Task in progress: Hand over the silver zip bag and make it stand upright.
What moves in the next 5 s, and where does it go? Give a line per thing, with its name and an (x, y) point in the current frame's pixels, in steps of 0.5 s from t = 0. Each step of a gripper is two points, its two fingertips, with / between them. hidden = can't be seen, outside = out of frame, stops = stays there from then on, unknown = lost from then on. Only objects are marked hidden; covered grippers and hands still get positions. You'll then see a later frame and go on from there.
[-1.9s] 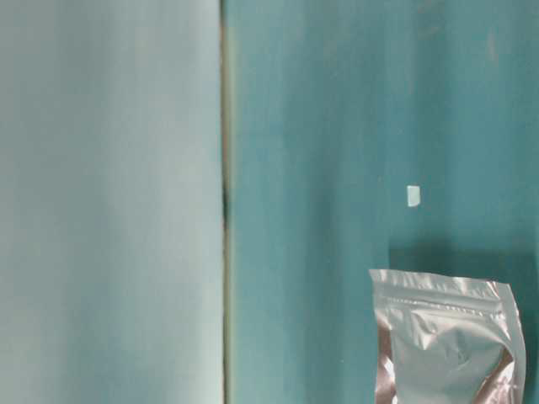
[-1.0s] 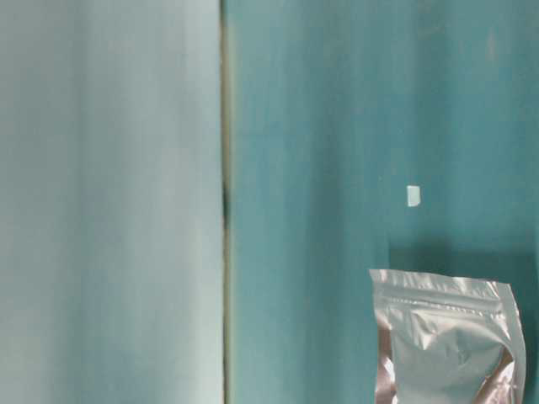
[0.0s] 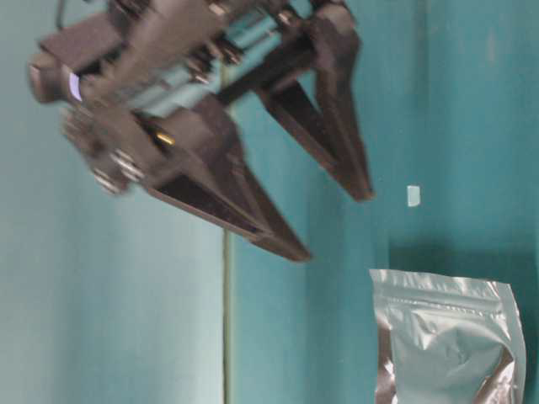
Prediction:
silver zip bag: (448, 397) (448, 397) (448, 397) (447, 397) (425, 376) (348, 287) (271, 197) (223, 201) (254, 192) (265, 184) (264, 185)
left gripper: (306, 258)/(365, 198) (359, 305)/(410, 246) (401, 351)/(446, 290) (410, 351)/(439, 306) (395, 310)/(401, 307) (285, 249)/(288, 247) (175, 188)/(175, 187) (135, 200)/(135, 200) (165, 196)/(165, 196) (179, 187)/(179, 187) (178, 189)/(178, 189)

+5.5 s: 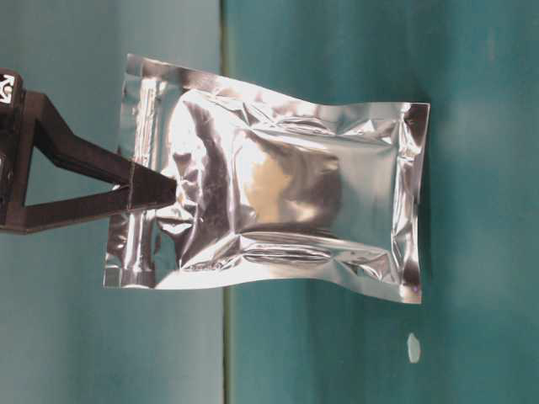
silver zip bag: (263, 187) (263, 188) (263, 191) (262, 191) (258, 191) (259, 190) (256, 194) stops
left gripper: (176, 192)/(176, 192) (176, 194)/(176, 194) (178, 198)/(178, 198) (178, 198)/(178, 198) (178, 198)/(178, 198) (180, 196)/(176, 196) (145, 175)/(146, 180) (59, 61)/(55, 65) outside outside outside
right gripper: outside (312, 331)/(291, 317) (364, 214)/(327, 214) (357, 168)/(325, 178) (357, 175)/(342, 181) (357, 177)/(345, 181) (355, 180)/(345, 183) stops

